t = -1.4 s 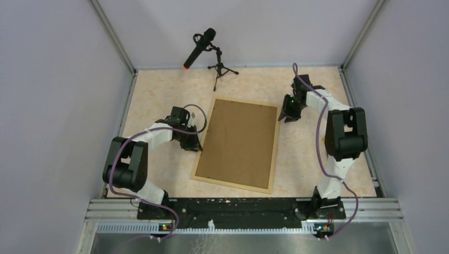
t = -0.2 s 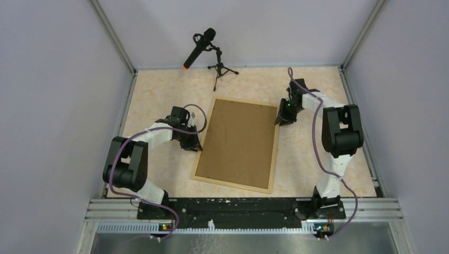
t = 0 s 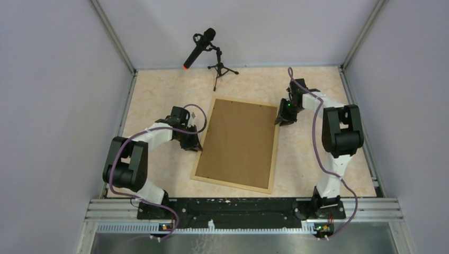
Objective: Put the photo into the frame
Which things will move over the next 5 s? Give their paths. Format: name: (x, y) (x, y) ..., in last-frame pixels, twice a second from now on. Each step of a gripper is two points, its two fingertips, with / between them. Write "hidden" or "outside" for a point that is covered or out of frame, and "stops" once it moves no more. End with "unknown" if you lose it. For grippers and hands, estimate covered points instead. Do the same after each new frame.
robot's right gripper: (276, 124)/(280, 125) (279, 124)/(283, 125) (278, 124)/(282, 126) (276, 122)/(280, 124) (277, 123)/(281, 124) (275, 123)/(279, 125) (265, 118)/(273, 120) (265, 128)/(276, 130) (273, 140)/(277, 141) (273, 140)/(276, 140) (271, 139)/(274, 140)

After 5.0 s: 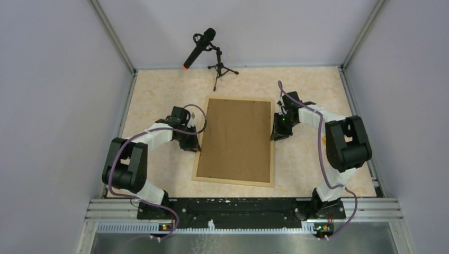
robot's left gripper: (198, 151)/(200, 150) (198, 151)/(200, 150) (198, 151)/(200, 150) (195, 151)/(197, 151) (195, 151)/(197, 151) (195, 151)/(197, 151) (195, 151)/(197, 151) (195, 151)/(197, 151) (195, 151)/(197, 151) (210, 139)/(224, 144) (250, 175)/(255, 197)
robot's right gripper: (271, 139)/(274, 140) (271, 139)/(274, 140) (270, 141)/(273, 141) (262, 139)/(274, 142) (270, 158)/(274, 158) (268, 158)/(271, 158) (267, 158)/(270, 159) (265, 160)/(270, 161) (262, 159)/(270, 159) (264, 157)/(265, 157) (268, 154)/(269, 154)

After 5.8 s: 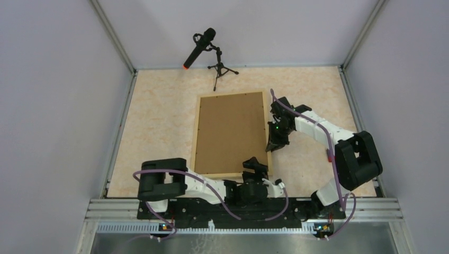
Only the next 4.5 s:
wooden picture frame with sunflower photo: (232, 133) (232, 128) (231, 120) (230, 101) (254, 109) (264, 119) (276, 128) (284, 134) stops
robot's left gripper: (255, 157)/(257, 172) (257, 157)/(257, 159) (260, 139)/(262, 142) (233, 103)/(238, 106) (232, 110)/(235, 112) (218, 122)/(220, 121) (234, 136)/(235, 134) (243, 143)/(244, 140) (208, 133)/(220, 124) unknown
robot's right gripper: (269, 150)/(270, 150) (264, 140)/(272, 141) (291, 79)/(312, 83) (282, 101)/(302, 104) (279, 101)/(298, 104) (279, 110)/(298, 113) (279, 115)/(297, 118) (282, 114)/(300, 118) (297, 88)/(321, 91) unknown

